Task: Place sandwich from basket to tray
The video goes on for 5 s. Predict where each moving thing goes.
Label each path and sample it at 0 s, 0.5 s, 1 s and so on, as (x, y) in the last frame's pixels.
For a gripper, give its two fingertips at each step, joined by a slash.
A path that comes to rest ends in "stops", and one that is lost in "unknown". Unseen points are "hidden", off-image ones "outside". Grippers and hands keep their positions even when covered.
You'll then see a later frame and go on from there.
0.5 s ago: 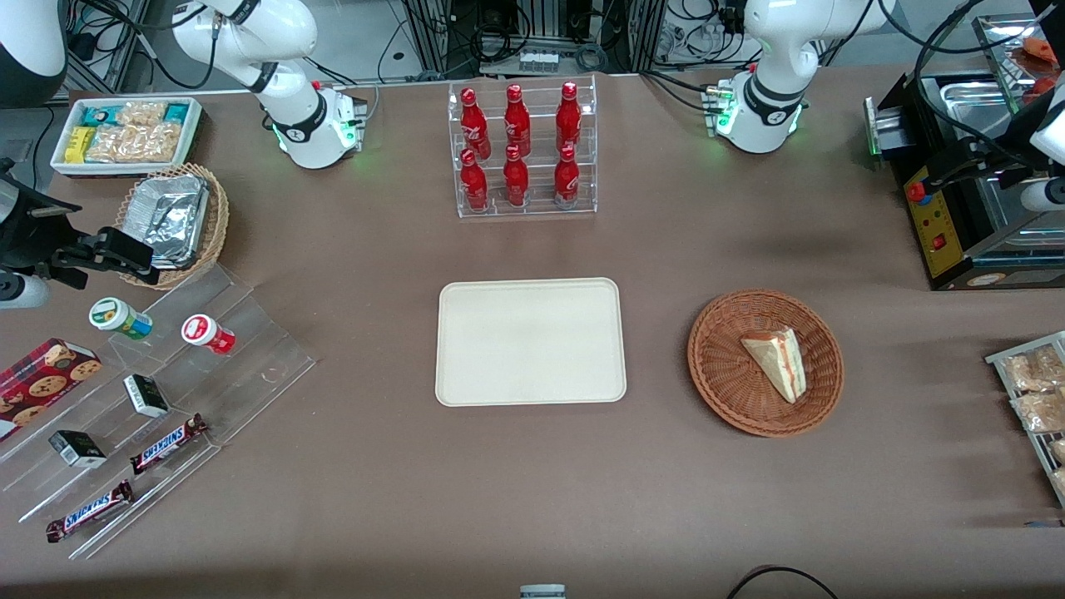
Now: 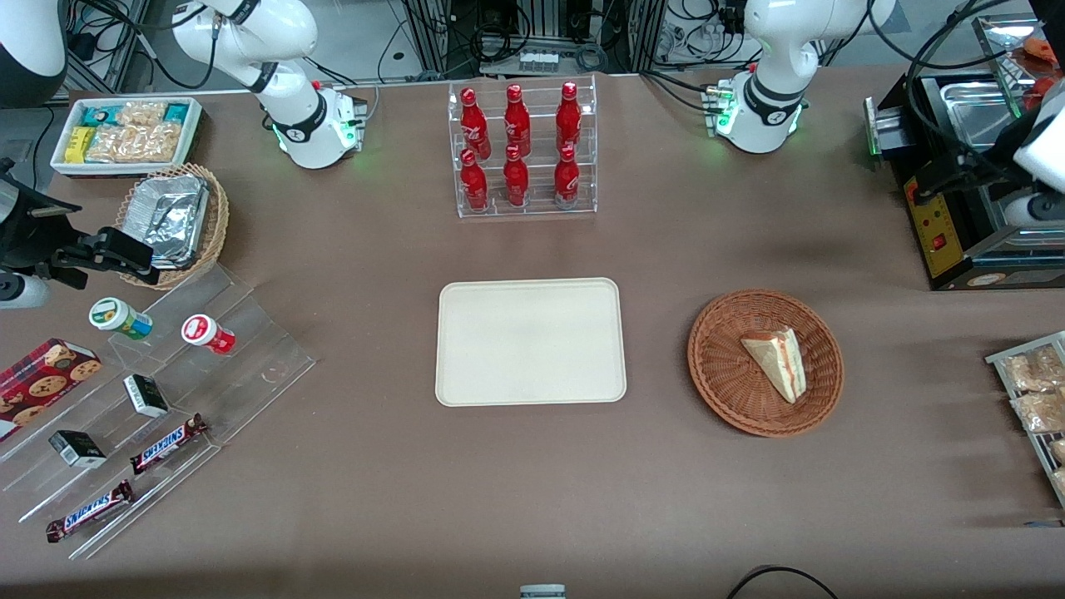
triangular sandwich: (777, 361) (777, 361) (777, 361) (777, 361) (777, 361) (770, 359) (722, 343) (667, 331) (574, 345) (534, 346) (528, 342)
gripper: (917, 199)/(986, 194) (871, 294)/(924, 275) (803, 348)/(841, 321) (774, 360)/(809, 333) (764, 364)/(796, 339) (774, 350)/(787, 340) (773, 320)/(782, 315) (646, 299)/(655, 296) (556, 322)/(565, 321) (531, 329)/(540, 328) (525, 325)/(533, 324)

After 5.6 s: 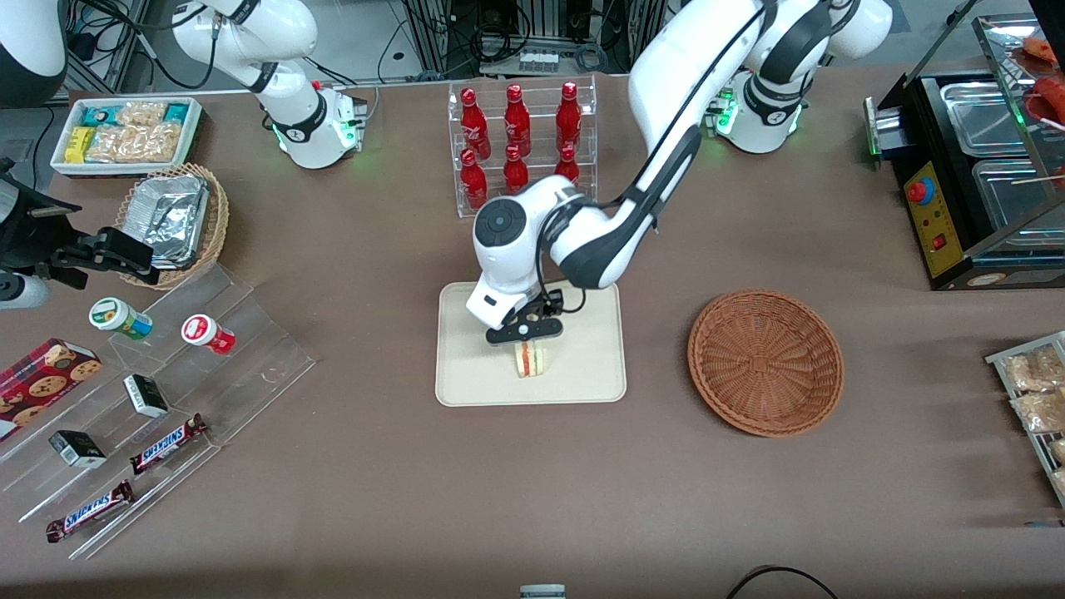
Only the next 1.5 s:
gripper: (513, 327)/(544, 322) (598, 305)/(652, 281) (750, 291)/(808, 265) (863, 265)/(927, 249)

